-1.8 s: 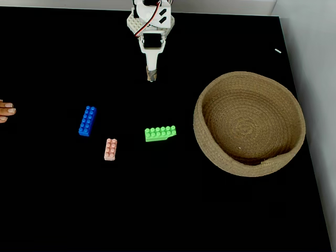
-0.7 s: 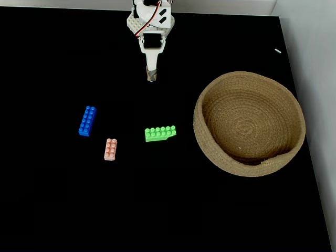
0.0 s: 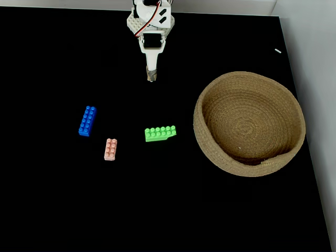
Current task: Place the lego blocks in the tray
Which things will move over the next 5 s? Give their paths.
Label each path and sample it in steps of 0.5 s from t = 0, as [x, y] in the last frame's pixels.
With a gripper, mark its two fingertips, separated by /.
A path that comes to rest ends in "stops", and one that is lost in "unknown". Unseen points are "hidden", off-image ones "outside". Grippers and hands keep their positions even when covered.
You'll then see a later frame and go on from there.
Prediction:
green lego block: [160, 133] [160, 133] [160, 133] [160, 134] [160, 132] [158, 120] [156, 107] [169, 92] [211, 92] [245, 127] [256, 148]
white robot gripper: [152, 80]/[151, 78] [153, 80]/[152, 78] [152, 92]/[153, 85] [150, 107]/[154, 96] [149, 130]/[154, 114] [151, 122]/[155, 109] [153, 114]/[155, 104] [169, 100]/[170, 93] [214, 94]/[213, 86] [207, 106]/[208, 90] [149, 117]/[161, 102]

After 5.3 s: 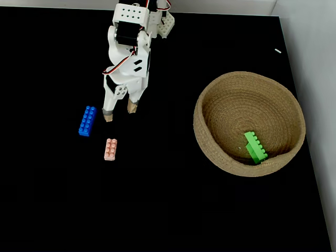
pink lego block: [111, 150] [111, 150] [111, 150] [131, 152] [131, 152] [131, 152] [131, 152] [130, 151] [132, 148] [135, 144] [135, 140]
white robot gripper: [109, 121]/[131, 112] [101, 143]/[131, 134] [100, 150]/[127, 142] [114, 145]/[121, 143] [107, 149]/[127, 135] [118, 154]/[128, 138] [129, 160]/[130, 141] [129, 155]/[128, 145] [130, 151]/[129, 144] [133, 148]/[132, 140] [136, 148]/[134, 139]

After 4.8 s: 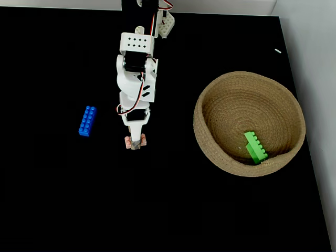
pink lego block: [135, 141] [136, 137] [146, 118] [183, 72] [227, 89] [221, 131] [219, 140] stops
white robot gripper: [136, 149]/[134, 140] [137, 144]/[136, 137] [146, 125]/[146, 118] [184, 76]/[182, 69] [228, 93]/[224, 86] [210, 100]/[201, 92] [152, 94]/[143, 79] [117, 104]/[114, 88] [115, 116]/[111, 97] [100, 120]/[95, 100] [77, 115]/[105, 101]

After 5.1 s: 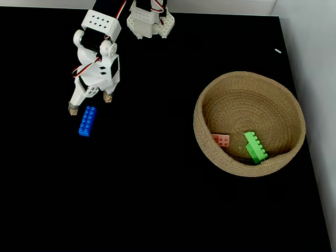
blue lego block: [88, 121] [84, 120] [82, 122] [90, 106] [167, 84] [231, 78] [234, 103] [233, 109] stops
white robot gripper: [73, 114]/[108, 101] [57, 120]/[92, 118] [74, 129]/[90, 125] [82, 113]/[98, 109] [168, 91]/[176, 82] [238, 83]/[236, 74] [224, 86]/[219, 77] [173, 73]/[171, 70] [154, 73]/[153, 71] stops

